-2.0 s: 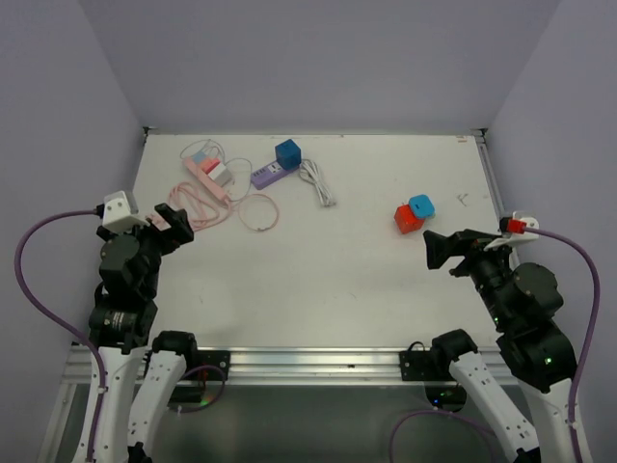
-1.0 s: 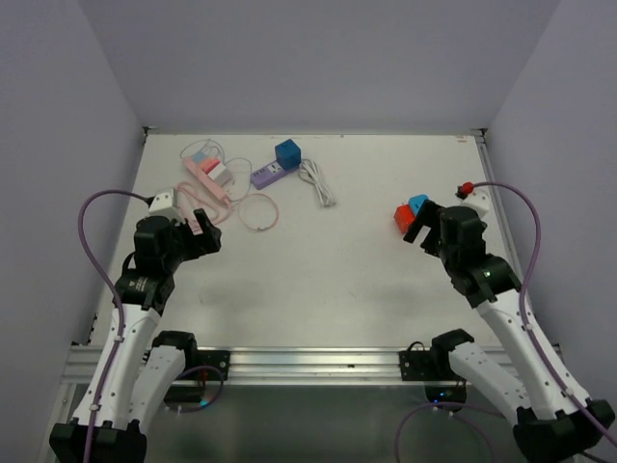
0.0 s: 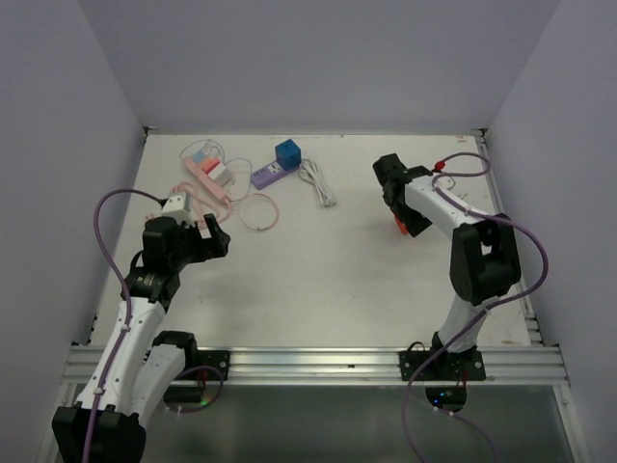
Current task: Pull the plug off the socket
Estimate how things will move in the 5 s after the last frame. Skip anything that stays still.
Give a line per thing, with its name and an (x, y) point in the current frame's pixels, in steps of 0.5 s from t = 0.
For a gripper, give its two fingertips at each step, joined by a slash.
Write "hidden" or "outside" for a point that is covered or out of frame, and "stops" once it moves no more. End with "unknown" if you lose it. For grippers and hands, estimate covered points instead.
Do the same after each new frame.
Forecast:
red cube socket: (408, 219) (407, 221) (394, 228) (334, 255) (323, 267) (322, 266) (322, 265) (322, 265) (320, 263) (311, 249) (307, 246)
light blue plug: hidden (419, 211) hidden (326, 236) (311, 251) (310, 250) (309, 250) (309, 250) (310, 245) (311, 229) (310, 225)
small green plug: hidden hidden hidden (317, 241) (304, 257) (303, 256) (303, 256) (303, 256) (301, 251) (294, 234) (293, 230)
robot's left gripper: (197, 241)/(228, 237) (199, 243)/(230, 239) (203, 241)/(233, 238) (224, 243)/(251, 240) (240, 248)/(265, 246) (253, 250)/(276, 245) (257, 242)/(280, 236) (259, 242)/(281, 236) (262, 243)/(283, 235) (271, 236)/(288, 223) (286, 229)/(300, 219)
robot's right gripper: (401, 206)/(420, 230) (401, 210)/(416, 230) (391, 220)/(410, 228) (331, 257)/(347, 247) (321, 272)/(333, 256) (319, 278)/(335, 261) (316, 272)/(333, 254) (317, 272)/(333, 256) (318, 271)/(331, 256) (310, 253)/(326, 241) (306, 249)/(322, 239)

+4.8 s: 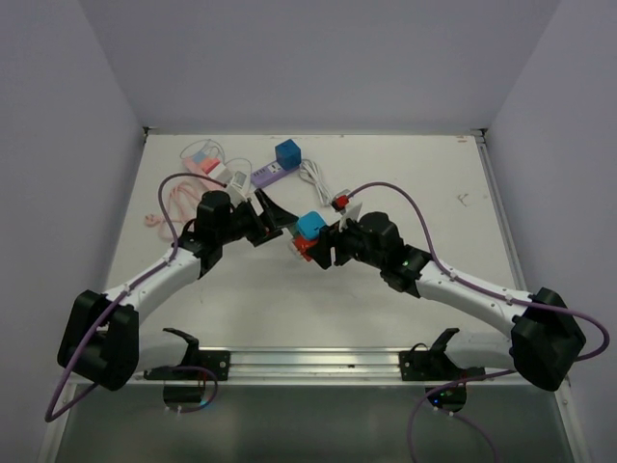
red cube socket: (308, 246) (307, 246) (308, 249) (320, 267) (333, 286) (335, 287) (332, 285) (329, 282) (329, 278) stops
light blue plug: (310, 225) (309, 225) (311, 228) (323, 246) (335, 266) (335, 267) (329, 266) (324, 262) stops
small green plug: (293, 230) (293, 230) (294, 232) (287, 222) (274, 217) (272, 253) (270, 261) stops
white plug: (297, 249) (296, 249) (297, 251) (311, 268) (326, 287) (328, 288) (326, 288) (325, 285) hidden hidden hidden
robot's left gripper: (282, 231)/(298, 219) (294, 224)/(301, 219) (295, 226)/(300, 222) (297, 230)/(301, 226) (263, 206)/(268, 202) (267, 249)/(273, 246) (261, 258)/(278, 248) (263, 244)/(286, 238) (282, 248)/(306, 248) (295, 248)/(318, 253) (308, 254)/(329, 261)
robot's right gripper: (307, 250)/(323, 240) (306, 250)/(321, 239) (307, 254)/(322, 243) (315, 262)/(330, 249) (334, 289)/(348, 277) (335, 293)/(349, 280) (331, 290)/(346, 278) (327, 283)/(340, 269) (323, 287)/(343, 266) (324, 274)/(348, 254) (340, 279)/(365, 274)

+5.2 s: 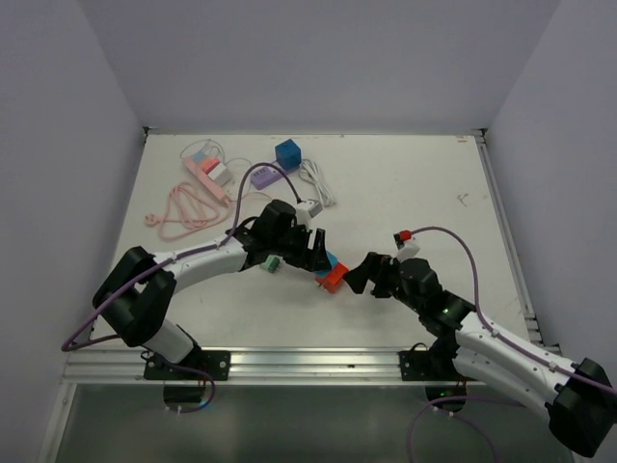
red cube socket: (332, 277) (336, 276) (334, 271) (337, 252) (335, 245) (335, 242) (335, 246) (337, 246) (339, 247) (344, 246) (354, 247)
light blue plug: (325, 263) (331, 260) (331, 256) (331, 241) (327, 235) (319, 233) (323, 234) (322, 238) (320, 242) (323, 242) (308, 233)
robot's left gripper: (312, 260)/(330, 267) (329, 257)/(331, 258) (326, 253)/(329, 254) (326, 239)/(329, 239) (321, 232)/(324, 232) (313, 230)/(317, 231) (317, 232)/(320, 233) (314, 232)/(323, 235) (313, 239)/(325, 242) (322, 240)/(325, 241) (312, 236)/(315, 236)
robot's right gripper: (344, 275)/(369, 276) (342, 271)/(363, 277) (338, 267)/(356, 276) (334, 256)/(346, 264) (329, 257)/(336, 259) (327, 253)/(339, 256) (329, 246)/(343, 249) (331, 245)/(344, 247) (333, 248)/(347, 247) (338, 247)/(355, 246) (344, 246)/(362, 245)

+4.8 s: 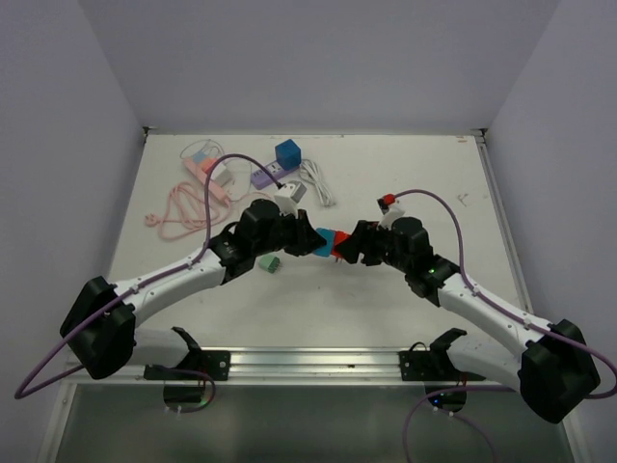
red cube socket: (344, 245) (368, 248) (364, 244) (361, 256) (340, 261) (329, 257) (325, 256) (324, 255) (318, 247) (317, 259) (314, 262)
light blue plug: (323, 242) (290, 225) (297, 251) (304, 259) (304, 259) (304, 259) (304, 259) (304, 259) (304, 259) (304, 259) hidden
small green plug: (270, 263) (270, 263) (270, 263) (259, 269) (246, 278) stops
robot's left gripper: (320, 239)/(323, 240) (286, 222)/(290, 223) (296, 249)/(300, 249) (287, 255)/(310, 253) (294, 246)/(317, 242) (310, 246)/(331, 241) (314, 249)/(334, 245) (318, 248)/(332, 246) (308, 237)/(322, 242) (312, 246)/(319, 259) (310, 250)/(317, 265)
robot's right gripper: (339, 246)/(356, 245) (364, 250)/(385, 252) (360, 247)/(381, 243) (357, 259)/(376, 252) (337, 265)/(355, 253) (327, 261)/(344, 247) (323, 258)/(339, 244) (319, 261)/(341, 243) (333, 241)/(360, 232) (341, 235)/(366, 234) (335, 234)/(359, 230)

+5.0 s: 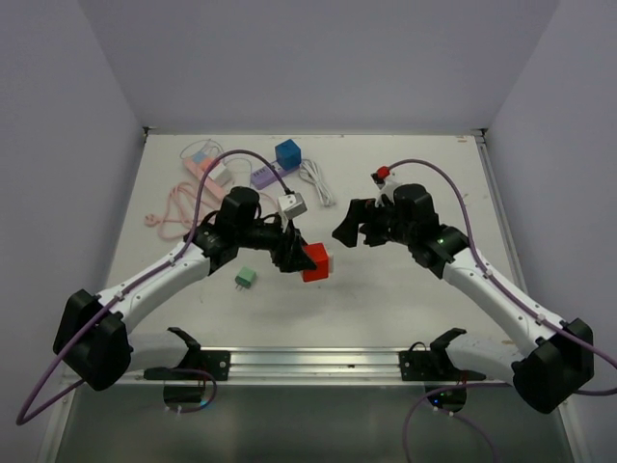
red cube socket: (314, 262) (321, 258) (319, 254) (314, 251) (308, 246) (308, 249) (308, 257) (306, 255) (305, 251) (305, 256) (297, 258)
white plug: (329, 261) (335, 249) (334, 245) (331, 240) (326, 235) (332, 243) (330, 255) (329, 255) (330, 254) (331, 261) (341, 264)
robot's left gripper: (310, 249)/(316, 265) (319, 245)/(324, 265) (316, 241)/(323, 261) (310, 238)/(319, 258) (302, 234)/(313, 253) (305, 235)/(312, 255) (307, 244)/(311, 265) (303, 241)/(308, 262) (302, 237)/(307, 257) (304, 242)/(307, 263) (304, 245)/(302, 267)
robot's right gripper: (334, 233)/(359, 229) (322, 228)/(349, 224) (327, 233)/(356, 230) (331, 234)/(361, 231) (336, 240)/(366, 237) (338, 242)/(363, 226) (330, 261)/(340, 234) (331, 261)/(334, 244) (330, 262)/(333, 246) (330, 259)/(331, 255) (333, 264)/(333, 259)

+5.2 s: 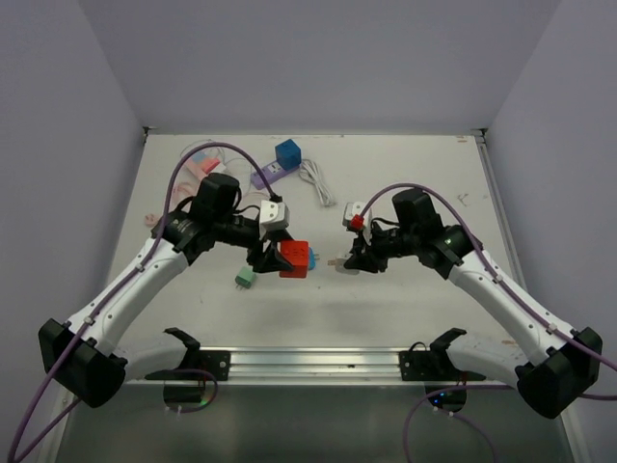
red cube socket: (294, 258) (292, 259) (285, 253) (281, 249) stops
purple power strip: (275, 173) (275, 173) (275, 173) (275, 173) (275, 173) (275, 173) (275, 173) (285, 173) (341, 176) (360, 194) (364, 205)
dark blue cube adapter: (287, 154) (287, 154) (287, 154) (287, 154) (287, 154) (287, 154) (288, 154) (299, 156) (359, 171) (377, 193) (381, 206)
bundled white cable: (317, 183) (317, 183) (317, 183) (317, 183) (317, 183) (317, 183) (318, 183) (329, 187) (378, 217) (388, 246) (388, 261)
robot's left gripper: (295, 245)/(295, 268) (289, 247)/(296, 263) (277, 247)/(293, 255) (274, 239)/(291, 244) (267, 231)/(297, 237) (252, 214)/(284, 218) (239, 234)/(271, 238) (239, 233)/(271, 237) (254, 235)/(285, 241) (308, 241)/(335, 257) (334, 259)/(351, 273)
robot's right gripper: (344, 264)/(345, 259) (343, 268)/(345, 265) (331, 260)/(335, 260) (326, 256)/(344, 258) (335, 242)/(359, 239) (327, 203)/(354, 196) (310, 183)/(334, 176) (328, 188)/(333, 187) (378, 220)/(385, 220) (388, 260)/(395, 262) (384, 267)/(391, 269)

